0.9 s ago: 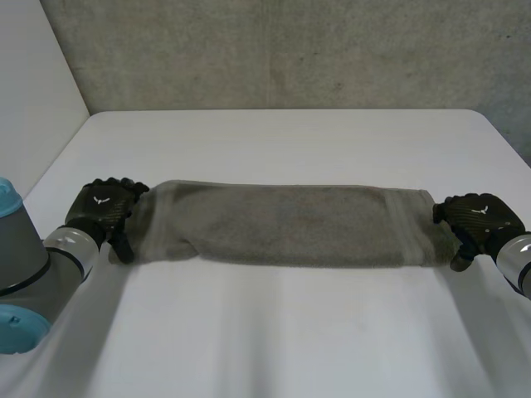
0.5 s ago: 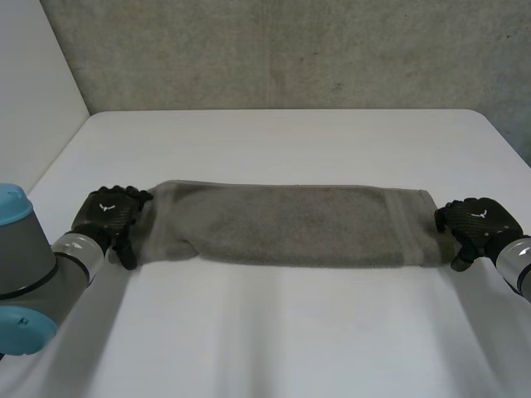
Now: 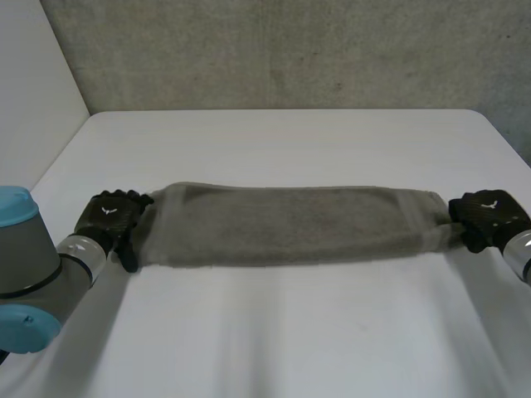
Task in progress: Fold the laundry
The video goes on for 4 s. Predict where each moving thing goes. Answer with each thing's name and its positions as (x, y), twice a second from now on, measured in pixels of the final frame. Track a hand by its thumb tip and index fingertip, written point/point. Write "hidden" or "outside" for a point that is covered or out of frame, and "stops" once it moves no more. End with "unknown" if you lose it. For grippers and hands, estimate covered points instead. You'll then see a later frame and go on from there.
gray towel: (292, 226) (344, 232) (327, 233) (306, 233) (304, 233) (303, 232) (301, 234) (300, 243) (300, 243)
left robot hand: (132, 269)/(152, 201) (128, 252)/(148, 180) (157, 197)/(178, 112) (190, 204)/(210, 121) (206, 230)/(226, 151) (208, 232)/(228, 152) (207, 230)/(225, 149) (218, 220)/(231, 138) (270, 266)/(286, 195)
right robot hand: (465, 240)/(455, 221) outside (263, 192)/(249, 175) (321, 244)/(296, 199) (352, 279)/(321, 219) (309, 259)/(289, 219) (267, 258)/(251, 228) (321, 246)/(285, 178) (326, 266)/(304, 198)

